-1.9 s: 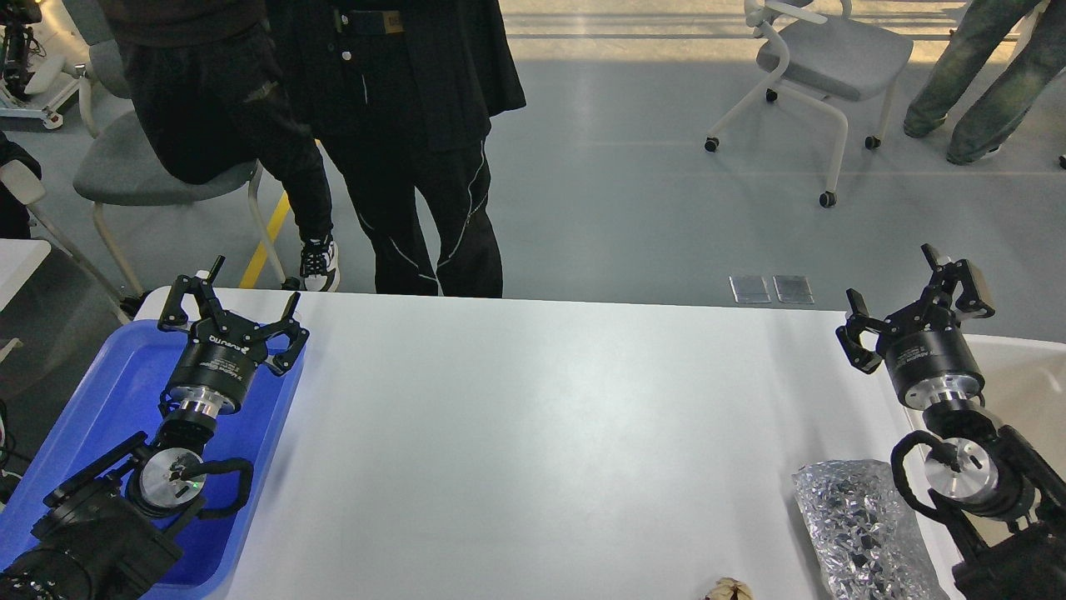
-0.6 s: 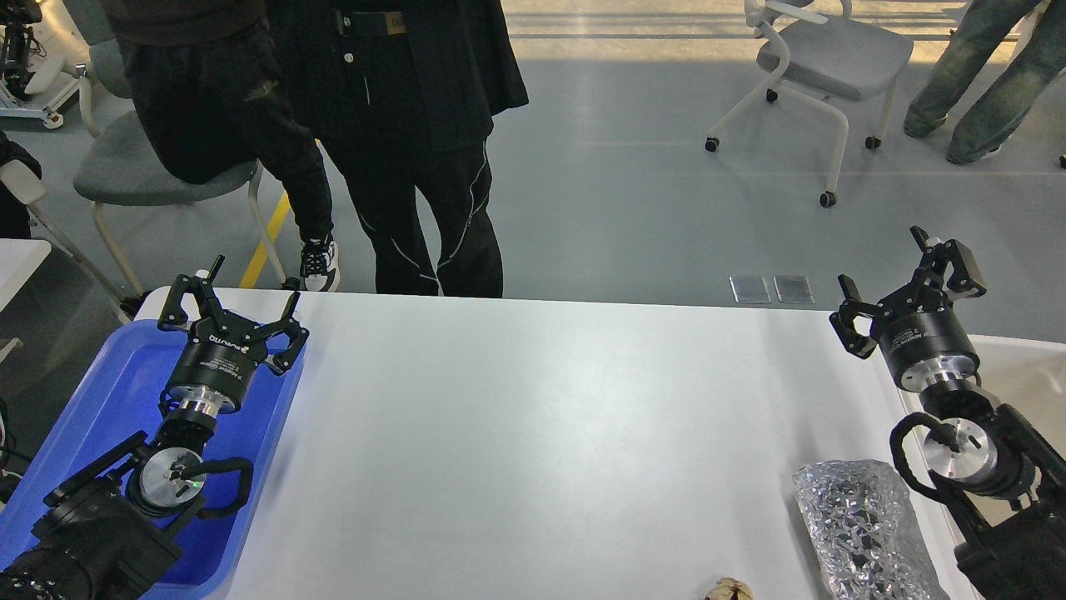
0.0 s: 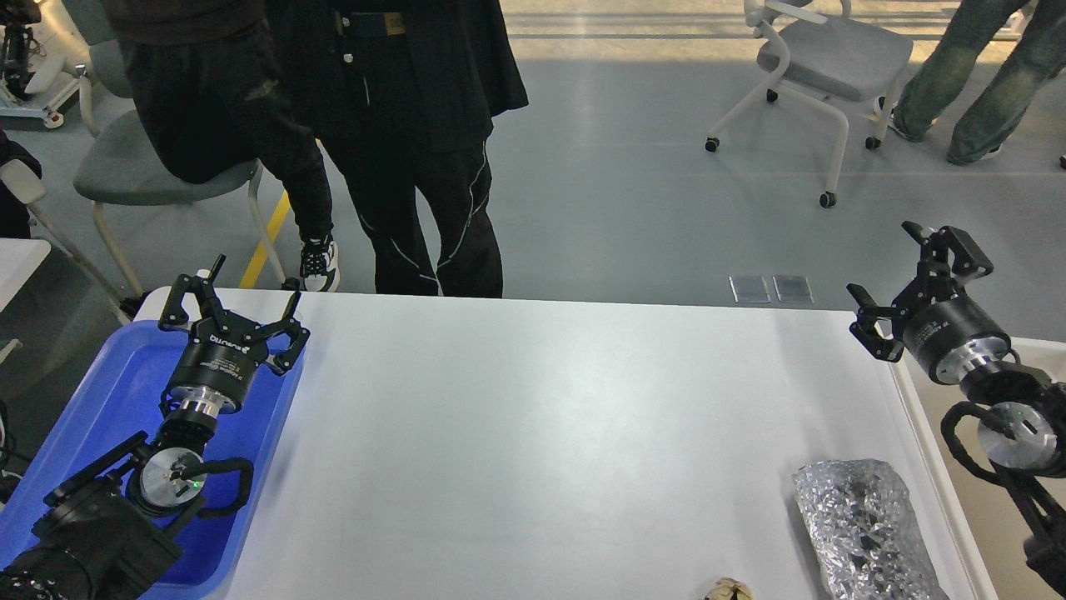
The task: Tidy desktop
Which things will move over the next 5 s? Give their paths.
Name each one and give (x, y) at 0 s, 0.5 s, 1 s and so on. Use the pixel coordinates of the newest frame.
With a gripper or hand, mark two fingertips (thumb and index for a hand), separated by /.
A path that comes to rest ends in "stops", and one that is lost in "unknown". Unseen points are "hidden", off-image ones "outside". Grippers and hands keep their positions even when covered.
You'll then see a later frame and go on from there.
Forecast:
crumpled aluminum foil tray: (864, 538) (864, 538) (864, 538) (864, 538) (864, 538) (864, 538) (864, 538) (872, 536) (878, 518) (890, 467) (915, 397)
human hand on the left: outside outside outside outside outside outside (117, 33)/(122, 50) (54, 30)/(52, 47) (15, 28)/(8, 45) (112, 77)/(107, 93) (92, 59)/(95, 75)
human hand on the right: outside outside outside outside outside outside outside outside outside (128, 15)/(132, 33) (194, 84)/(202, 97)
robot's right gripper: (920, 222)/(868, 278) (884, 218)/(863, 281) (855, 243)/(870, 305) (838, 303)/(888, 342) (853, 440)/(919, 446) (872, 519)/(937, 516) (879, 518)/(920, 518) (901, 525)/(901, 525) (899, 517)/(899, 517) (915, 440)/(915, 440) (940, 366)/(940, 366)

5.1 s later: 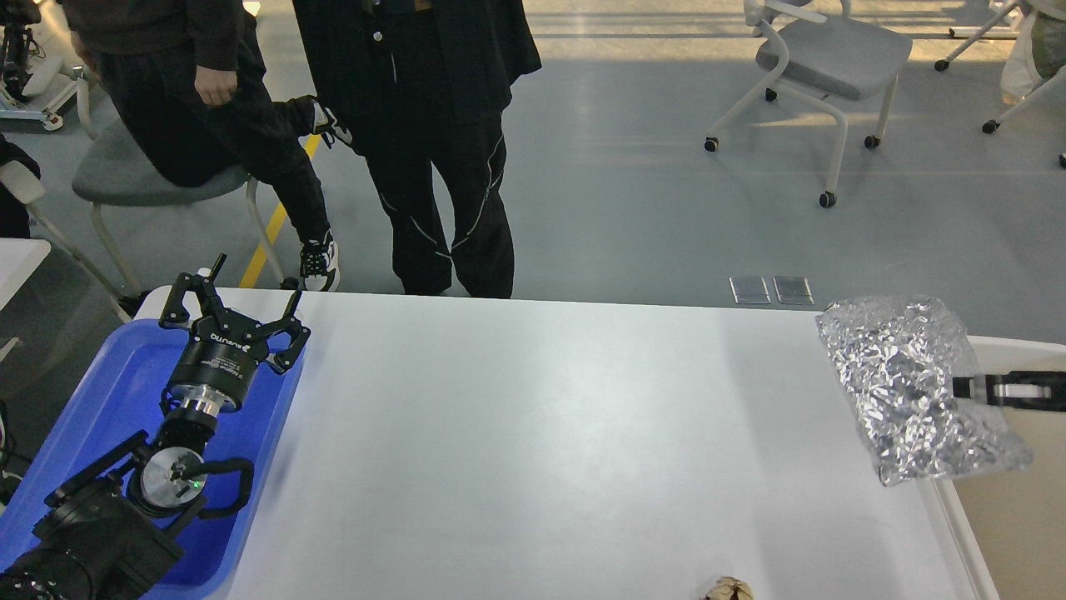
crumpled aluminum foil tray: (918, 390) (953, 364) (1005, 370) (1057, 376) (1057, 445) (1050, 480) (1048, 487) hidden hidden hidden hidden
human hand on the left: (90, 57)/(93, 73) (20, 103)/(15, 123) (44, 109)/(38, 128) (67, 115)/(61, 133) (75, 102)/(77, 119) (102, 100)/(103, 114) (126, 96)/(123, 108) (136, 90)/(139, 104) (144, 93)/(148, 107) (138, 91)/(139, 107) (131, 89)/(129, 107)
human hand on the right: (202, 92)/(210, 105) (223, 60)/(231, 73) (227, 48)/(236, 60) (231, 36)/(241, 47) (236, 80)/(245, 90) (256, 96)/(265, 106) (275, 97)/(284, 107) (275, 100)/(285, 108) (288, 85)/(296, 95) outside outside
robot's right gripper: (942, 359)/(942, 359) (981, 332)/(981, 332) outside outside outside outside outside outside outside outside outside/(1006, 358)

